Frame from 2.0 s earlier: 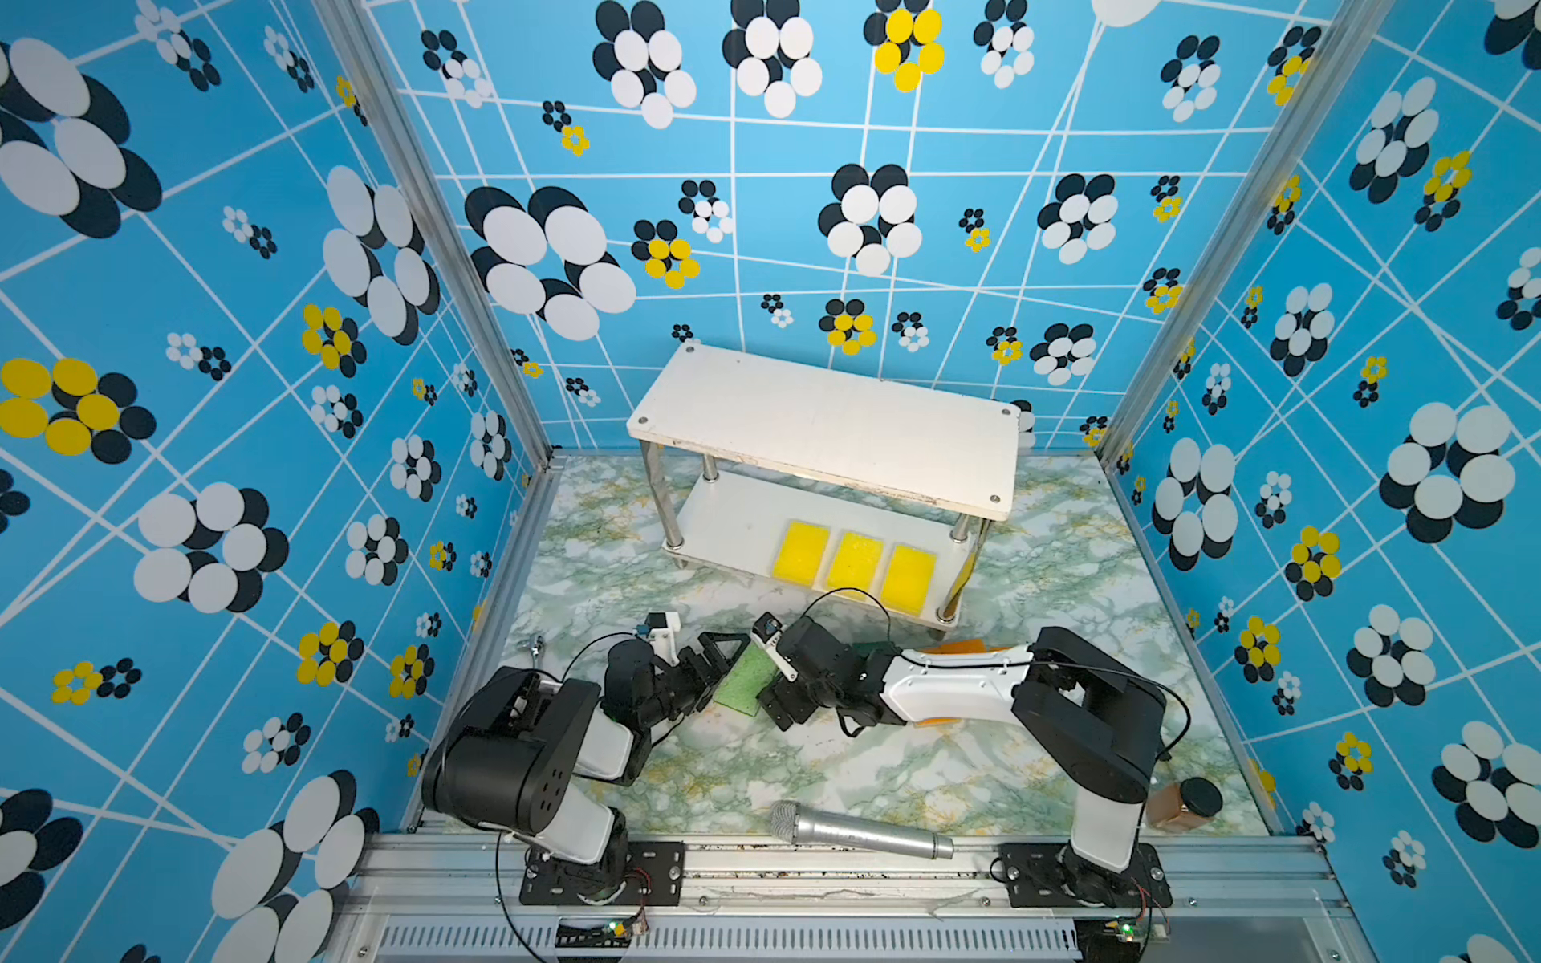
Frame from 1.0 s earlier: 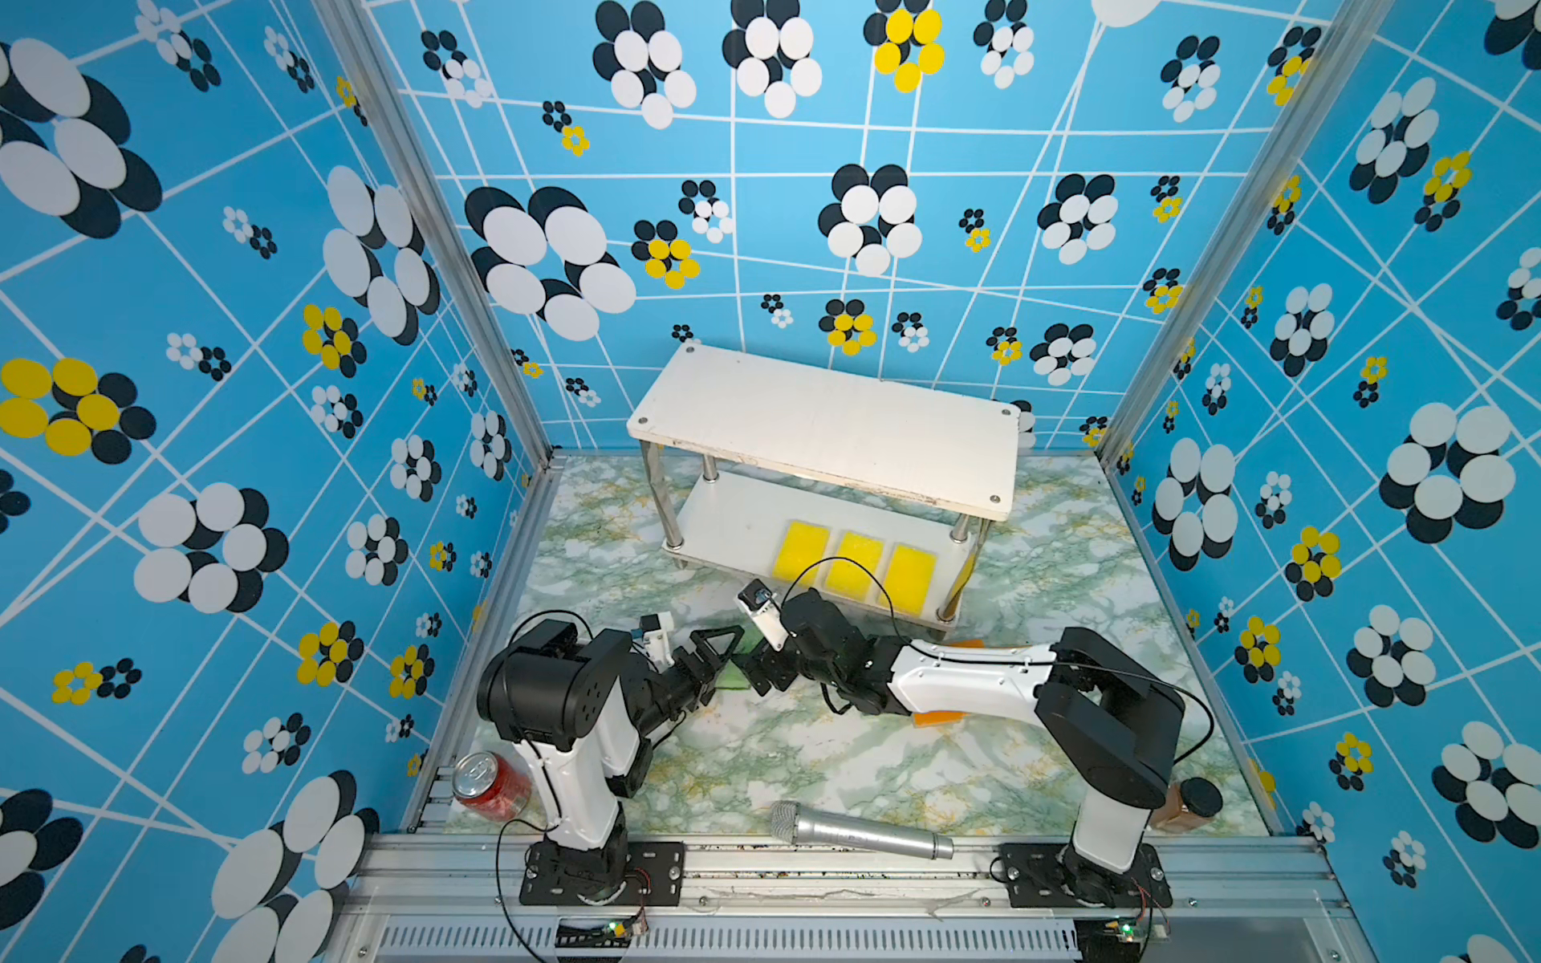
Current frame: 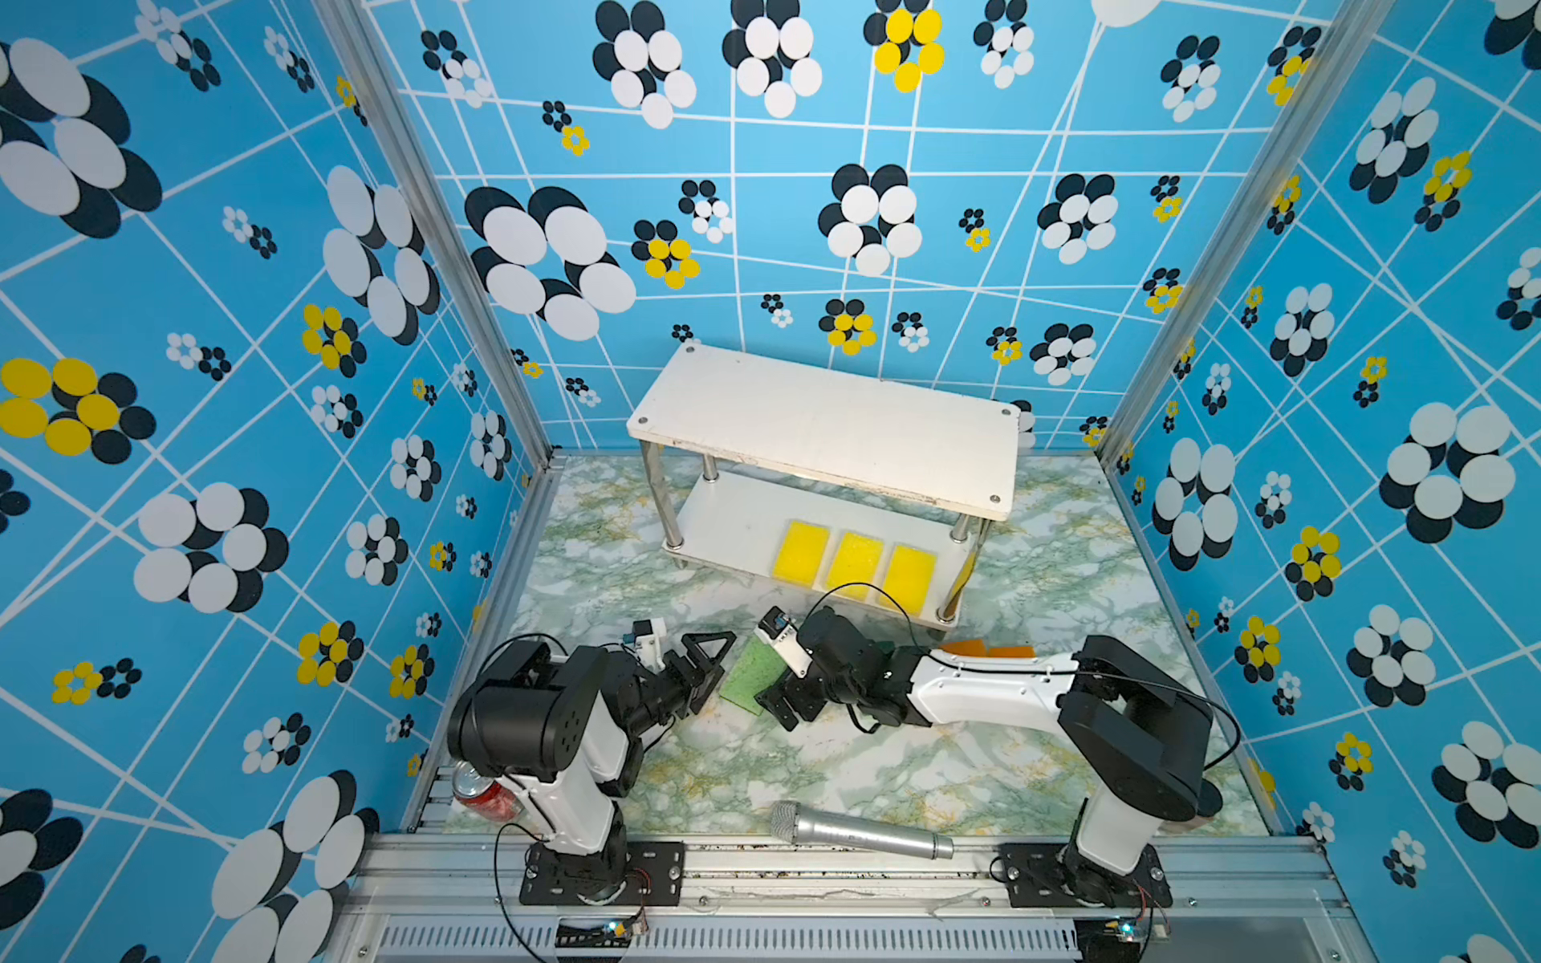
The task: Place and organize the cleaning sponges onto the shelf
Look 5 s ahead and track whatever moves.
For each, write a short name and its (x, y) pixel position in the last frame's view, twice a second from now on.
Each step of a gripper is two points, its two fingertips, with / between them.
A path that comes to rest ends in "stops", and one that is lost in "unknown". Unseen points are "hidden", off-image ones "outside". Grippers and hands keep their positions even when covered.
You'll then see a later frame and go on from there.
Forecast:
green sponge: (754, 674) (754, 679) (749, 674) (746, 672) (752, 661) (760, 648) (763, 633) (761, 667) (751, 672) (751, 684) (751, 689)
robot's left gripper: (722, 672)/(734, 640) (695, 684)/(719, 649) (688, 694)/(710, 656) stops
robot's right gripper: (758, 698)/(795, 653) (757, 717)/(790, 670) (749, 729)/(779, 673) (742, 711)/(764, 663) (753, 689)/(759, 678) (773, 670)/(773, 669) (760, 654)/(760, 653) (770, 672)/(770, 671) (763, 667)/(763, 667) (761, 674)/(761, 674) (757, 677)/(757, 678)

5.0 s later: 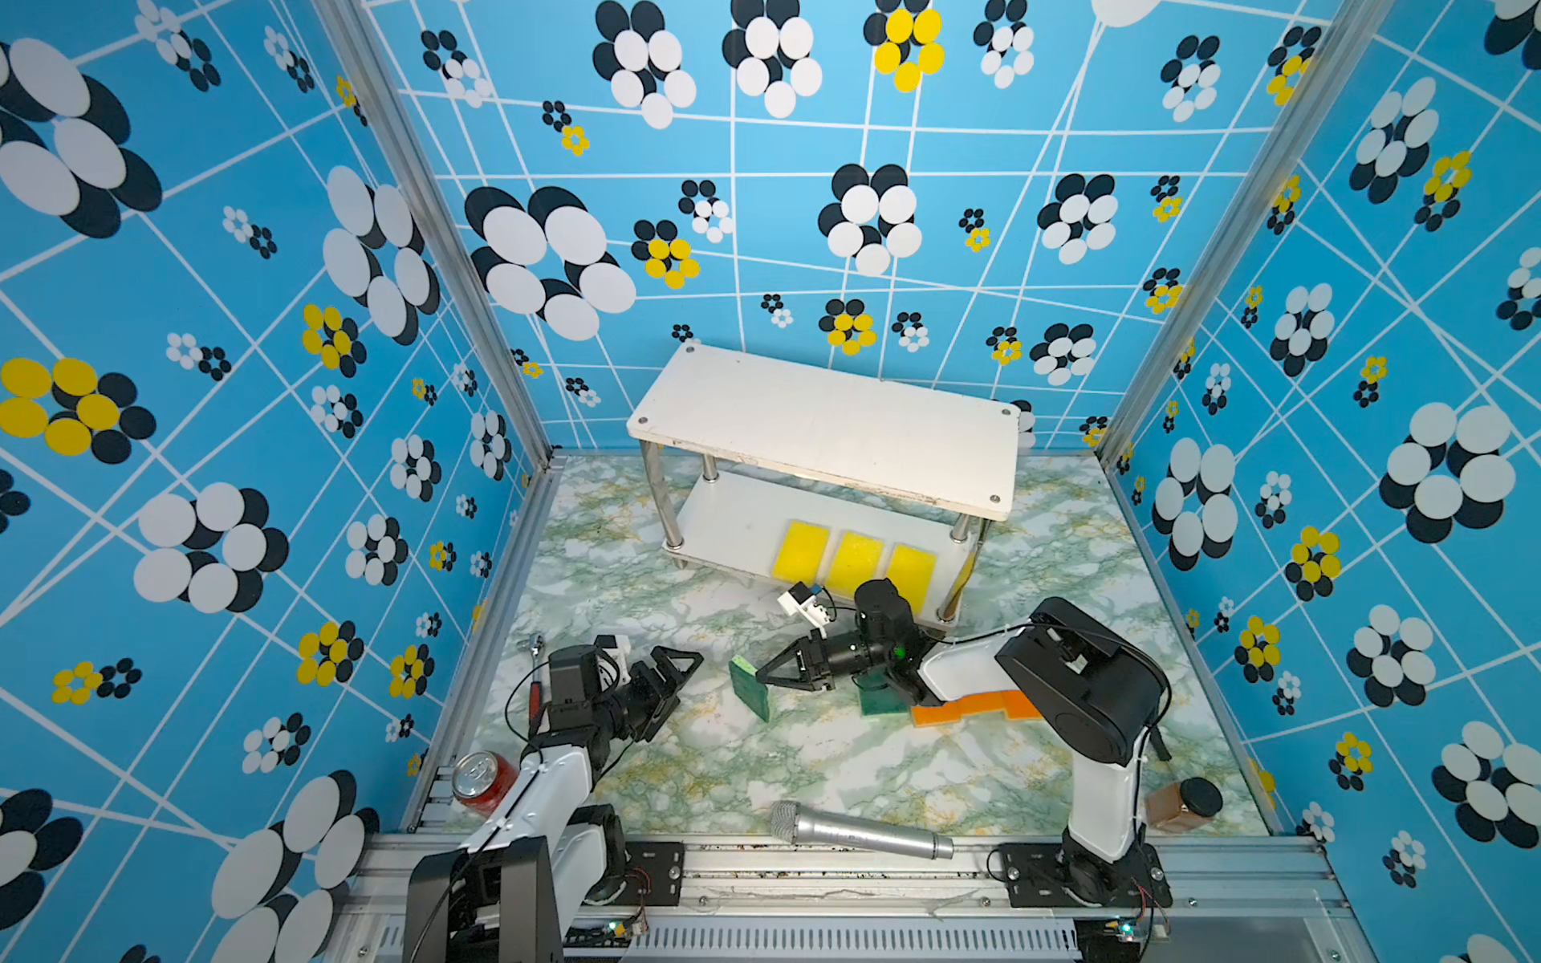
robot's left gripper: (678, 698)/(700, 658) (679, 698)/(700, 658) (684, 692)/(708, 656) (729, 663)/(757, 643) (754, 664)/(783, 652) (759, 677)/(791, 664) (760, 677)/(792, 663) (759, 669)/(794, 658) (735, 662)/(784, 664) (731, 674)/(781, 683) (758, 664)/(808, 690)
robot's right gripper: (757, 677)/(757, 678) (763, 674)/(763, 674) (772, 667)/(773, 667) (787, 662)/(788, 662) (791, 664)/(791, 664) (791, 664)/(792, 664) (794, 670)/(801, 670) (800, 667)/(815, 666) (813, 662)/(829, 660) (827, 660)/(847, 655) (859, 664)/(882, 658)

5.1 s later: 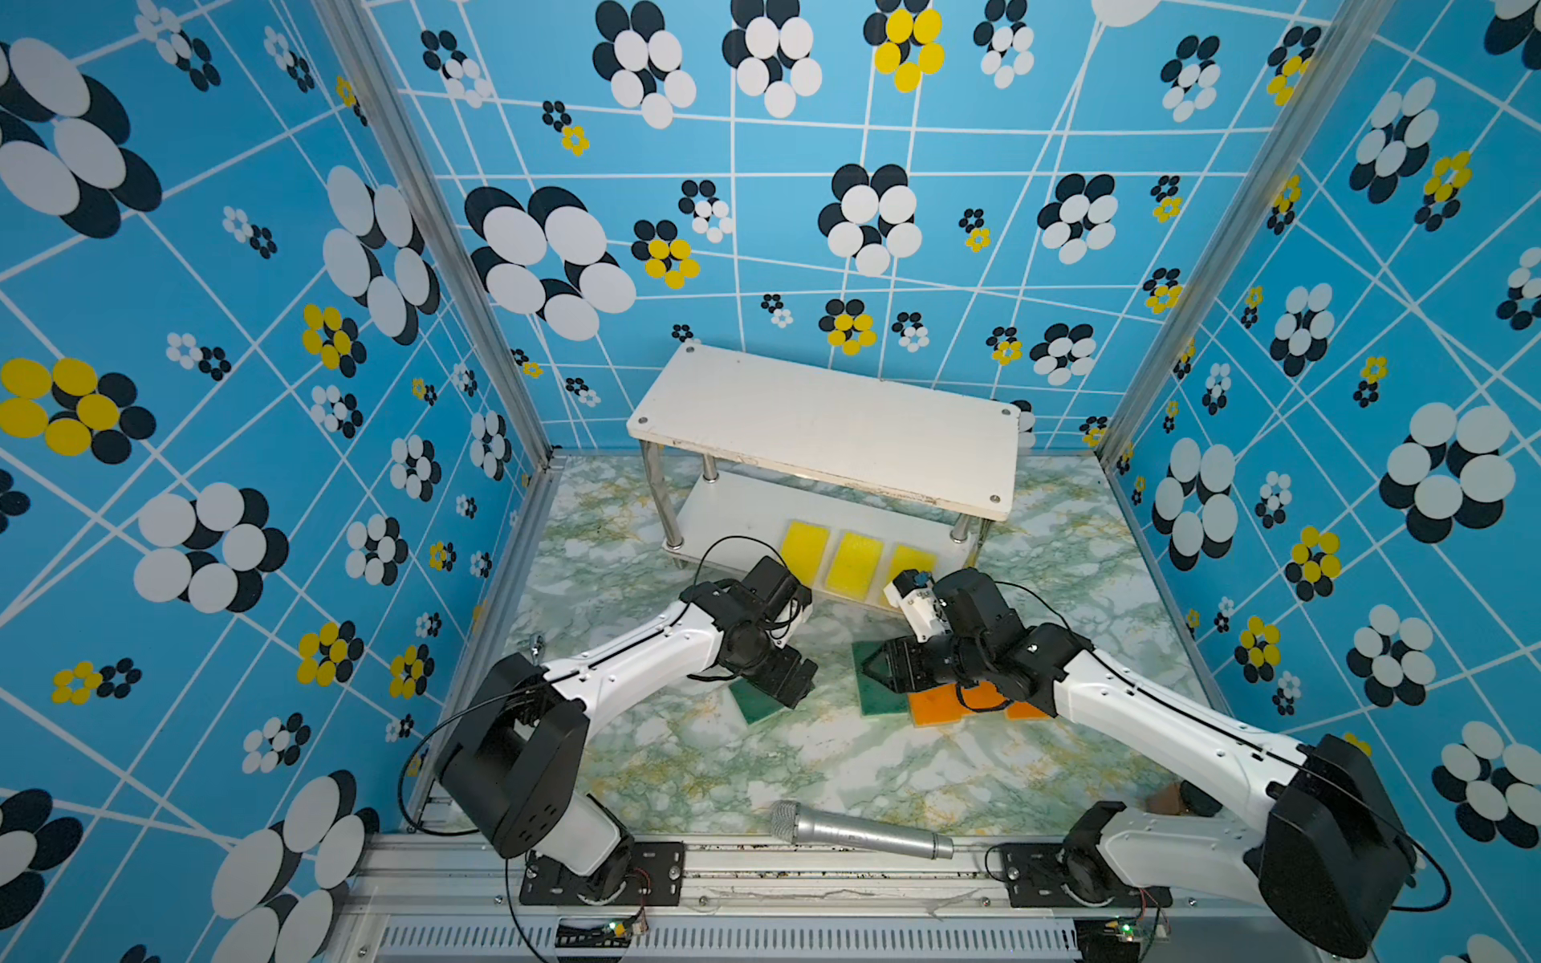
green sponge: (773, 689) (773, 689) (773, 689) (773, 689) (773, 689) (773, 689) (773, 689) (775, 684) (761, 627) (749, 576) (742, 532)
robot's left gripper: (756, 663)/(806, 693) (732, 681)/(778, 717) (729, 686)/(770, 727) (738, 677)/(775, 720) (742, 682)/(778, 725) (738, 682)/(772, 725) (734, 688)/(760, 723) (738, 691)/(759, 717) (717, 636)/(747, 656) (695, 593)/(729, 605) (710, 559)/(743, 568)

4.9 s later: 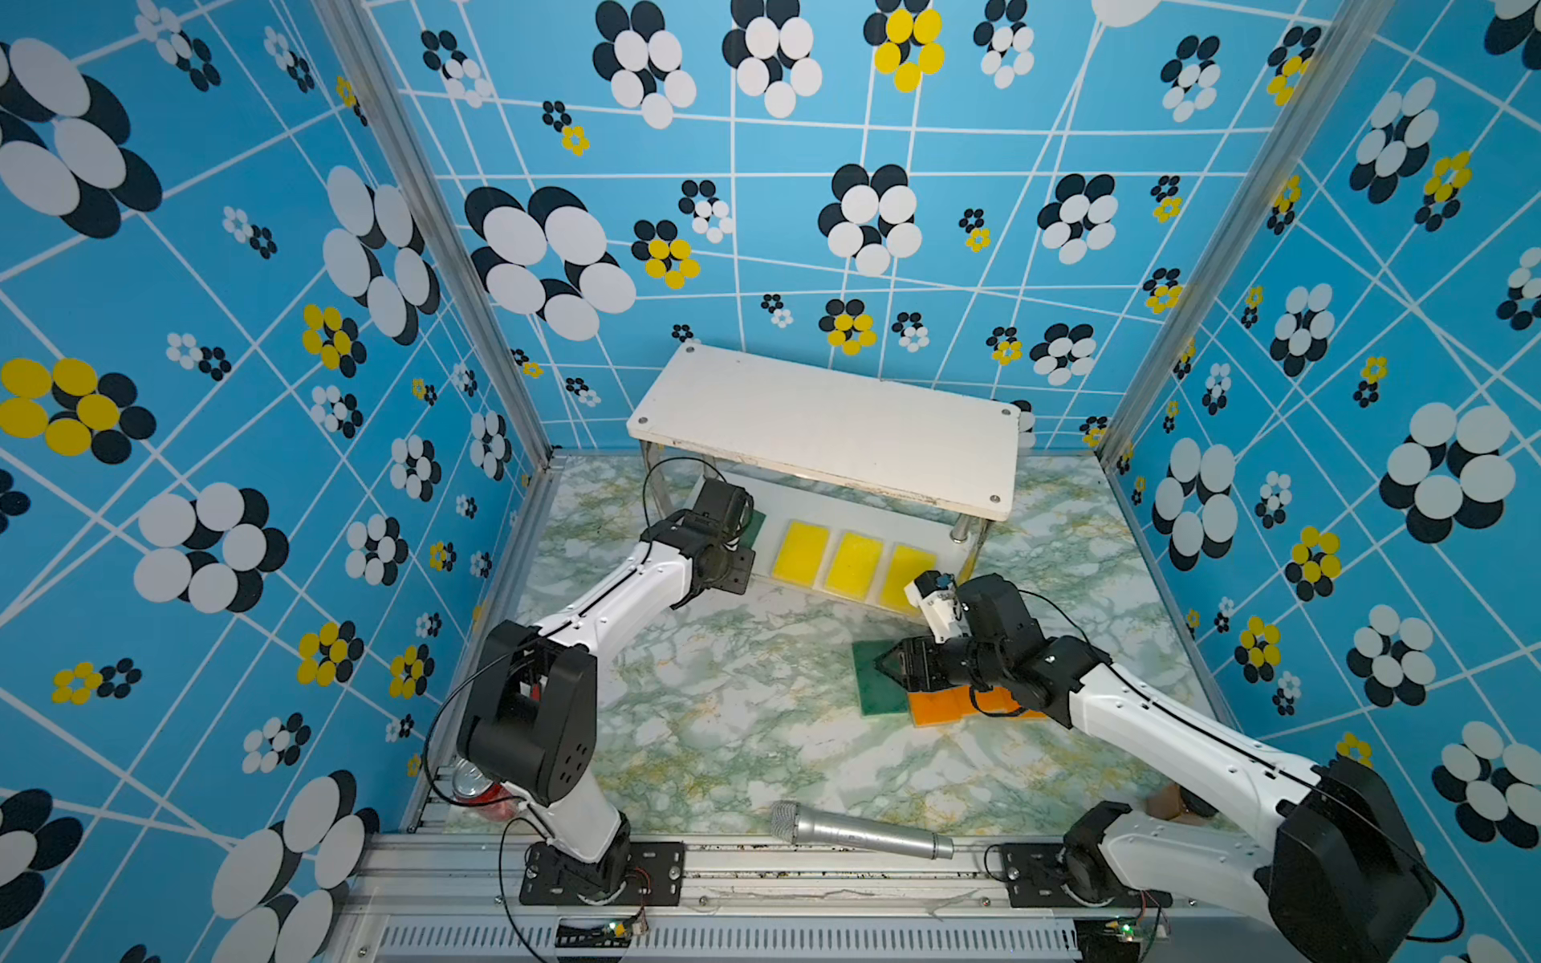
green sponge: (881, 677) (881, 677) (881, 677) (881, 677) (881, 677) (881, 677) (881, 677) (881, 677) (879, 677) (832, 679) (826, 679)
robot's left gripper: (708, 562)/(742, 571) (720, 553)/(752, 560) (728, 552)/(764, 558) (726, 556)/(766, 562) (724, 555)/(768, 561) (721, 554)/(769, 561) (716, 551)/(769, 558) (709, 552)/(766, 558) (703, 581)/(761, 587) (698, 612)/(756, 619) (714, 649)/(770, 657)
robot's right gripper: (876, 664)/(900, 660) (876, 663)/(901, 659) (876, 665)/(901, 662) (876, 665)/(901, 663) (875, 663)/(899, 660) (874, 664)/(899, 661) (874, 669)/(900, 666) (870, 685)/(896, 681) (856, 707)/(884, 699) (808, 707)/(833, 696) (805, 705)/(828, 687)

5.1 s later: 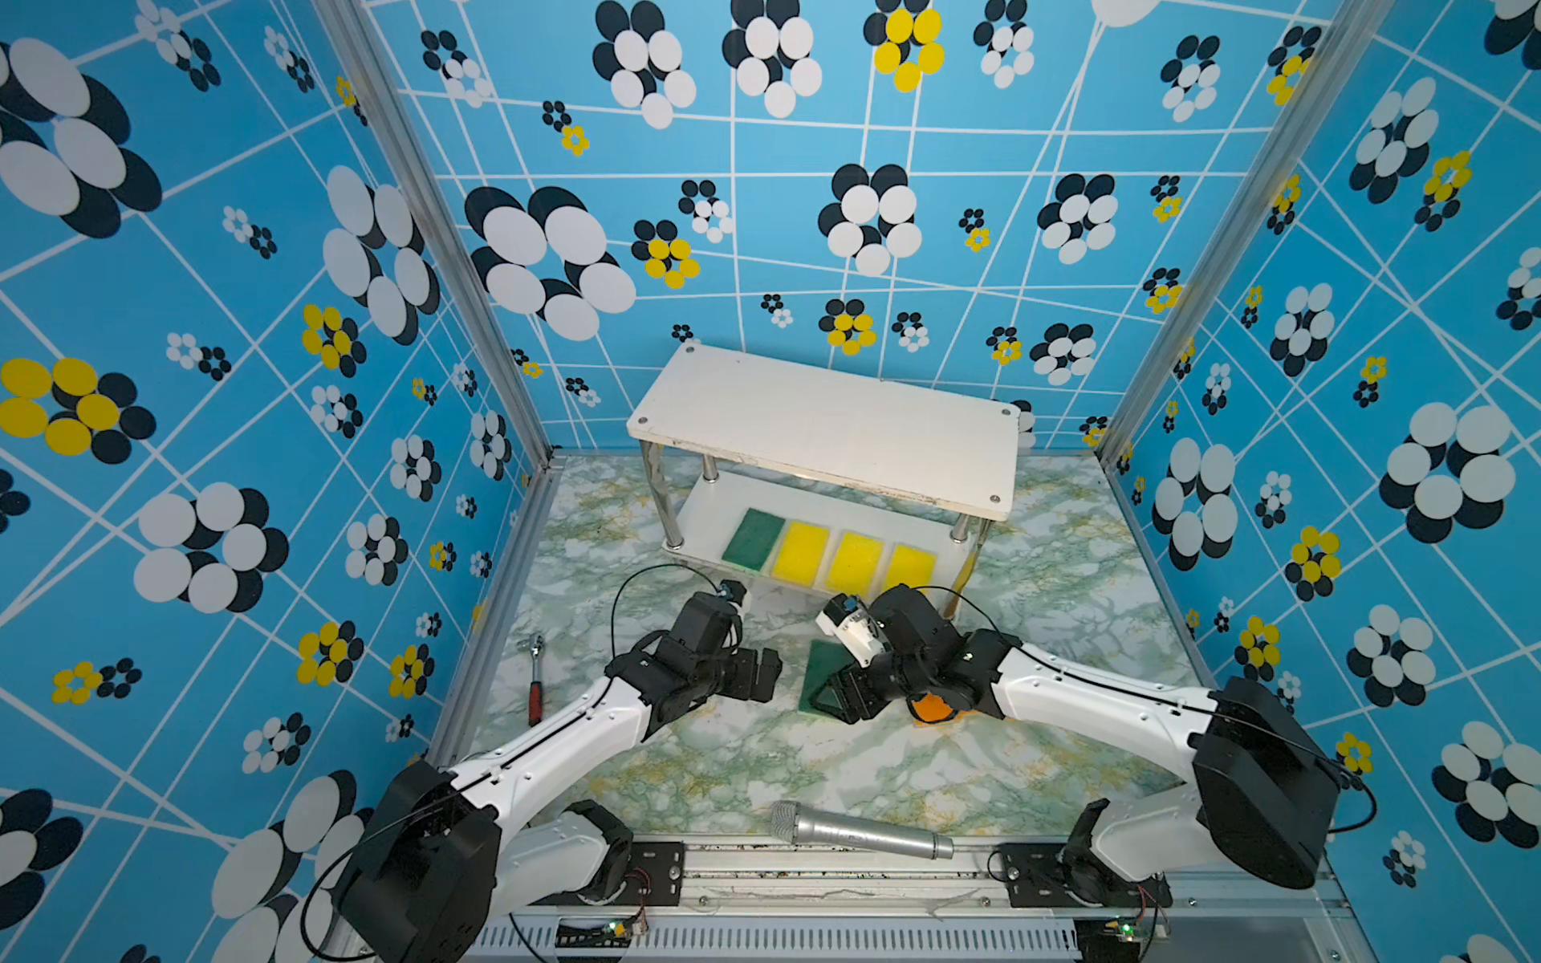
green sponge: (826, 679) (826, 679) (826, 679) (826, 679) (824, 680) (819, 684) hidden hidden (725, 677) hidden (725, 677)
robot's left gripper: (725, 656)/(780, 667) (777, 668)/(830, 686) (803, 683)/(857, 707) (796, 686)/(851, 709) (801, 689)/(851, 713) (805, 696)/(848, 713) (758, 682)/(800, 699) (688, 643)/(736, 649) (692, 599)/(739, 605) (699, 683)/(760, 678) (691, 709)/(752, 692)
robot's right gripper: (811, 702)/(834, 684) (851, 698)/(879, 685) (885, 670)/(917, 661) (888, 671)/(920, 663) (887, 672)/(919, 664) (886, 672)/(918, 664) (885, 672)/(916, 663) (882, 673)/(913, 666) (882, 670)/(913, 662) (875, 672)/(906, 663) (870, 673)/(900, 664)

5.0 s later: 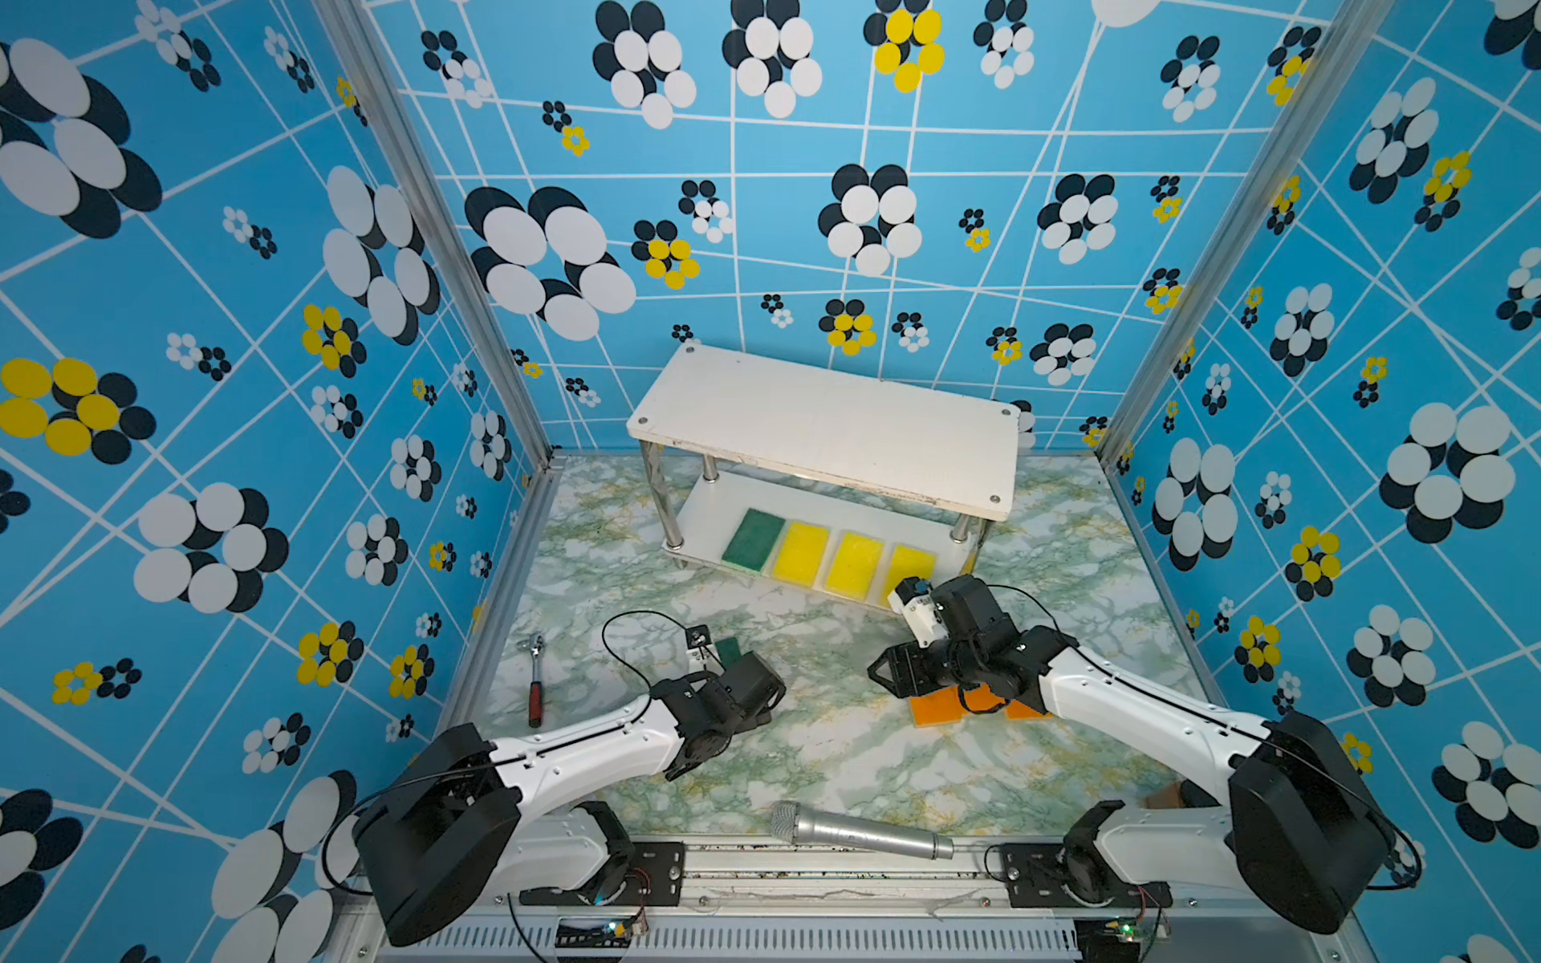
green sponge: (725, 677) (725, 677) (725, 677) (725, 677) hidden hidden (713, 551) (709, 536) stops
robot's left gripper: (690, 709)/(751, 693) (700, 703)/(760, 687) (711, 697)/(760, 683) (715, 698)/(752, 688) (714, 655)/(755, 656) (670, 613)/(709, 617) (688, 570)/(723, 579) (691, 552)/(722, 561) (687, 536)/(717, 544) stops

